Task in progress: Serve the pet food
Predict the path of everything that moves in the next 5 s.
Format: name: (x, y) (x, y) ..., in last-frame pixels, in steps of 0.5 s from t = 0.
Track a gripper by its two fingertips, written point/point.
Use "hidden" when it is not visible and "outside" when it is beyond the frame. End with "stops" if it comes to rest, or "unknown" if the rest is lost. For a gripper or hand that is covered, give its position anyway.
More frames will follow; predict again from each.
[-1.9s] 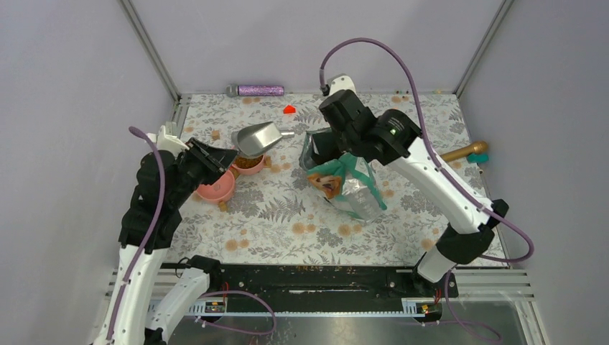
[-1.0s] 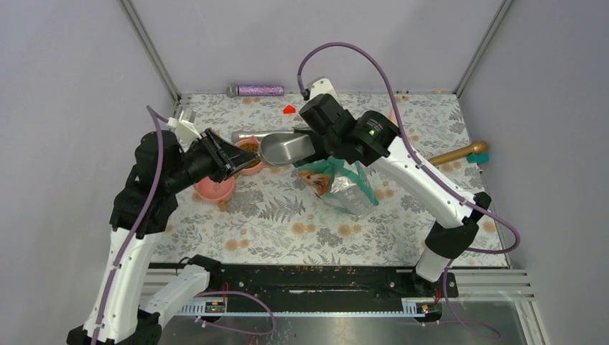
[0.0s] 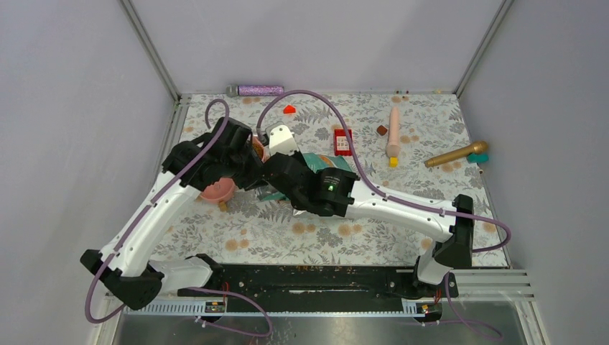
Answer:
metal scoop: hidden hidden (303, 188) (298, 187) (296, 189) (294, 188) (296, 187) (291, 188) (276, 190) (261, 187) (258, 170)
teal pet food bag: (314, 182) (322, 181) (328, 184) (332, 184) (334, 185) stops
robot's left gripper: (267, 181)/(272, 178) (294, 184)/(298, 181) (290, 191)/(292, 188) (285, 193)/(286, 191) (277, 196)/(278, 194) (271, 197)/(272, 194) (279, 196)/(278, 194) (265, 197)/(265, 194) (250, 205)/(250, 202) (234, 205)/(234, 202) (240, 185)/(241, 182)
robot's right gripper: (289, 161)/(289, 161) (299, 162)/(299, 162) (311, 164)/(311, 164) (318, 163)/(318, 163) (324, 162)/(324, 162) (326, 161)/(326, 161) (330, 159)/(330, 159) (336, 156)/(336, 156) (337, 154)/(337, 154) stops

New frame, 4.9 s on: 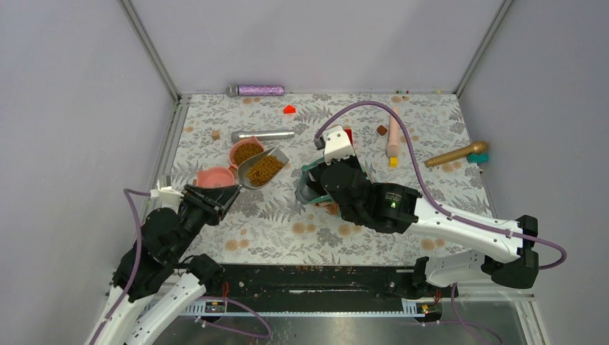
metal scoop: (260, 172) (244, 159) (218, 180) (207, 189) (206, 189) hidden hidden hidden (230, 166) (264, 164) (270, 170)
robot's left gripper: (238, 189)/(239, 186) (230, 178)/(231, 174) (204, 200)/(205, 196) (199, 206)/(200, 202) (199, 204)/(201, 199) (202, 200)/(204, 195) (195, 193)/(199, 188) (190, 189)/(193, 184) (214, 177)/(218, 174) (235, 177)/(237, 177) (244, 177)/(246, 174)
robot's right gripper: (340, 152)/(340, 152) (341, 152)/(341, 152) (345, 151)/(345, 151) (346, 151)/(346, 151) (346, 150)/(346, 150) (347, 150)/(347, 150) (347, 150)/(347, 150) (349, 149)/(349, 149) (341, 146)/(341, 146) (325, 148)/(325, 148) (318, 152)/(318, 152)

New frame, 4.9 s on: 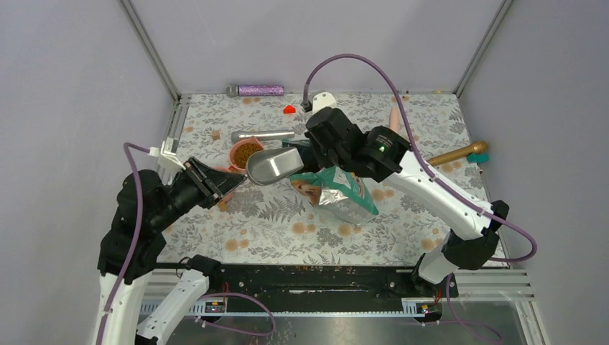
metal scoop: (270, 168) (270, 183) hidden (278, 194) (277, 194) (275, 194) (270, 194) (273, 191) (274, 187) (271, 184) (264, 182)
teal pet food bag: (333, 184) (316, 187) (306, 191) (310, 191) (315, 189) (316, 189) (318, 188) (319, 186) stops
robot's left gripper: (242, 177)/(245, 175) (248, 187)/(251, 183) (261, 200)/(265, 197) (275, 200)/(278, 197) (274, 197)/(275, 194) (260, 202)/(261, 199) (247, 206)/(248, 203) (250, 204)/(250, 202) (257, 199)/(257, 196) (249, 199)/(248, 197) (234, 200)/(234, 197)
robot's right gripper: (320, 150)/(320, 150) (291, 165)/(291, 165) (269, 181)/(269, 181) (274, 179)/(274, 179) (285, 174)/(285, 174) (289, 172)/(289, 172) (295, 168)/(295, 168) (298, 165)/(298, 165) (303, 159)/(303, 159) (307, 155)/(307, 155) (309, 153)/(309, 153)

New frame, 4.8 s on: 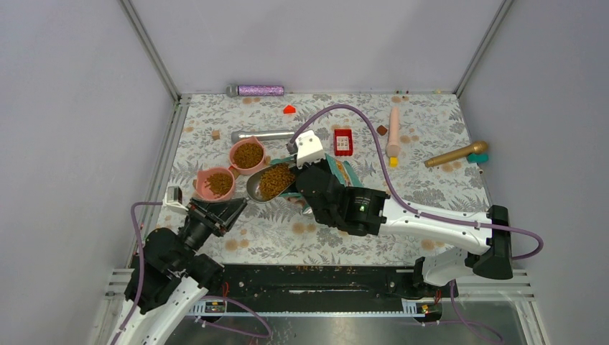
metal scoop: (267, 185) (259, 176) (250, 168) (242, 161) (237, 158) (227, 167) (217, 178) (208, 189) (196, 189) stops
robot's left gripper: (245, 200)/(244, 197) (223, 195)/(222, 193) (228, 190)/(227, 187) (232, 177)/(232, 173) (226, 169)/(225, 164) (223, 175)/(224, 171) (207, 197)/(208, 192) (199, 204)/(200, 199) (191, 199)/(193, 194) (183, 199)/(185, 193) (182, 195)/(186, 190)
robot's right gripper: (307, 155)/(307, 155) (315, 149)/(315, 149) (333, 134)/(333, 134) (333, 134)/(333, 134) (334, 133)/(334, 133) (335, 133)/(335, 133) stops

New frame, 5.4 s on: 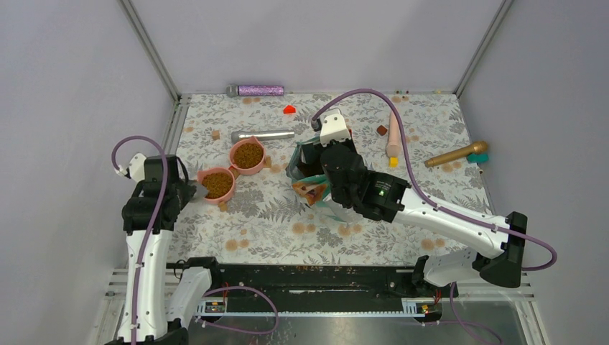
metal scoop: (195, 191) (240, 172) (274, 179) (277, 190) (278, 196) stops
teal pet food bag: (326, 179) (329, 181) (332, 185) (333, 185) (334, 186) (336, 188) (337, 187) (337, 185) (333, 182) (335, 184) (333, 190)
robot's left gripper: (183, 194)/(187, 189) (223, 183)/(225, 179) (257, 185)/(259, 182) (252, 204)/(267, 188) (225, 198)/(245, 180) (260, 158)/(280, 156) (298, 153)/(319, 163) (318, 143)/(319, 143) (311, 138)/(312, 138) (308, 140)/(310, 140) (302, 170)/(304, 171)
robot's right gripper: (339, 134)/(339, 134) (341, 138)/(341, 138) (342, 143)/(342, 143) (344, 144)/(344, 144) (346, 146)/(346, 146) (342, 150)/(342, 150) (333, 153)/(333, 153) (329, 161)/(334, 156) (345, 197)/(360, 168) (334, 174)/(334, 174) (350, 176)/(350, 176)

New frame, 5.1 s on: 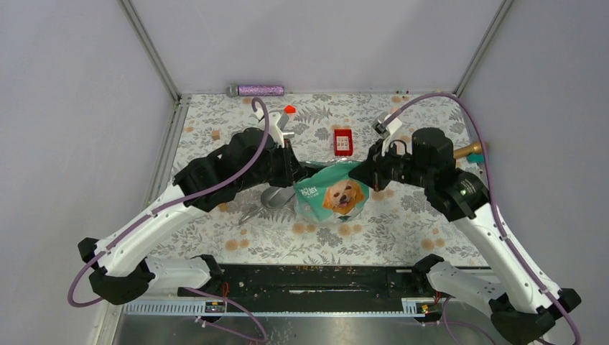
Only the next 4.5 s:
teal pet food bag: (332, 191) (332, 184) (334, 182) (336, 180) (335, 181) (339, 185) (344, 194) (347, 198) (347, 200) (346, 203)
robot's left gripper: (303, 171)/(305, 171) (261, 149)/(290, 153) (282, 154)/(301, 166) (310, 151)/(317, 162) (318, 151)/(318, 152) (321, 177)/(321, 177) (320, 183)/(320, 183) (321, 185)/(330, 196) (324, 181)/(324, 182) (321, 186)/(321, 186)
robot's right gripper: (351, 171)/(351, 171) (354, 160)/(354, 160) (355, 159)/(356, 158) (353, 167)/(359, 161) (356, 162)/(356, 162) (356, 154)/(356, 154) (361, 166)/(361, 166) (369, 169)/(369, 164) (372, 176)/(372, 162) (369, 175)/(369, 175)

